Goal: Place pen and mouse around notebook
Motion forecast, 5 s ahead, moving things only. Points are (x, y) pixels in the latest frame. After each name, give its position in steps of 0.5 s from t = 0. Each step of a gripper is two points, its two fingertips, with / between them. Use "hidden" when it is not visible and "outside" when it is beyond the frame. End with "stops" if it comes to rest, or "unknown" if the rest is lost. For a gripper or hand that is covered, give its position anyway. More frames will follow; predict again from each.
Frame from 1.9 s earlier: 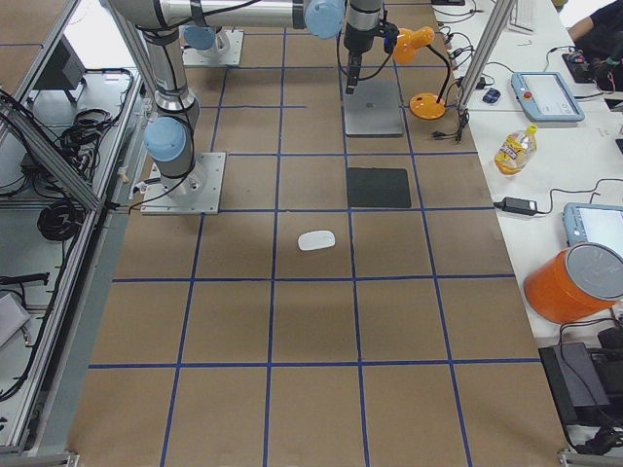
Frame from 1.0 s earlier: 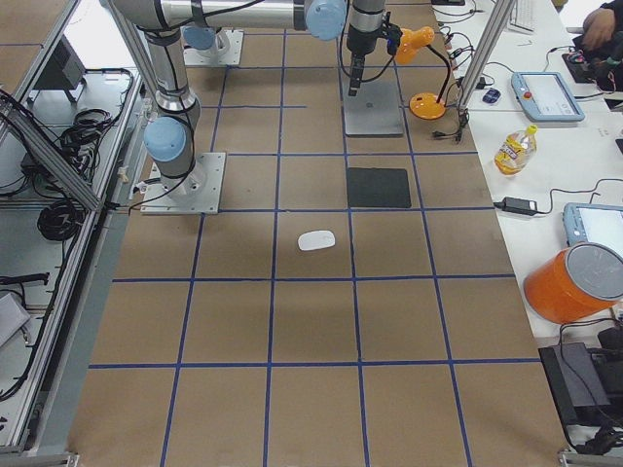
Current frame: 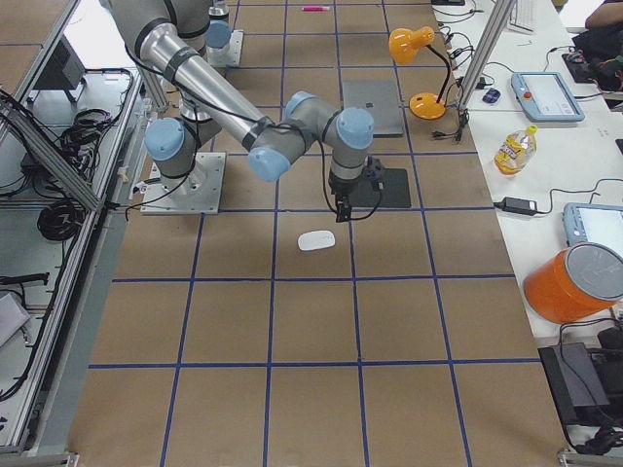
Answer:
white computer mouse: (316, 240) (316, 240) (316, 240) (316, 240) (328, 232) (354, 205) (365, 197) (375, 190) stops
pink pen: (315, 9) (315, 9) (315, 9) (315, 9) (315, 9) (315, 9) (316, 8) (316, 7) (317, 18) (316, 38) (312, 61)
right gripper: (342, 222)/(342, 213) (336, 232)/(336, 221) (331, 241)/(331, 228) (325, 251)/(325, 235) (337, 242)/(336, 226) (362, 214)/(361, 199) (373, 206)/(372, 191) (384, 198)/(383, 183) (387, 184)/(386, 170) (379, 159)/(378, 149) (362, 130)/(362, 121)
left gripper: outside outside outside (320, 12)/(320, 7) (316, 12)/(316, 7) (316, 12)/(315, 7) (317, 11)/(316, 6) (319, 10)/(317, 5) (322, 19)/(317, 15) (321, 38)/(314, 35) (318, 59)/(310, 57)

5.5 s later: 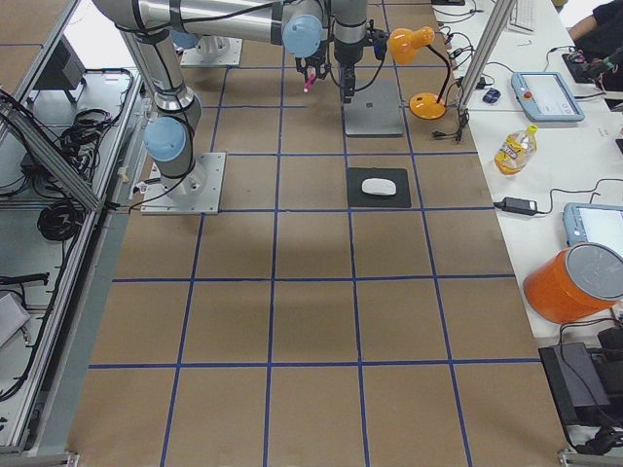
pink pen: (310, 82) (313, 90) (316, 98) (318, 104) stops
left gripper: (315, 79)/(307, 78) (319, 87)/(310, 86) (322, 95)/(312, 94) (324, 101)/(314, 100) outside outside outside outside outside outside outside

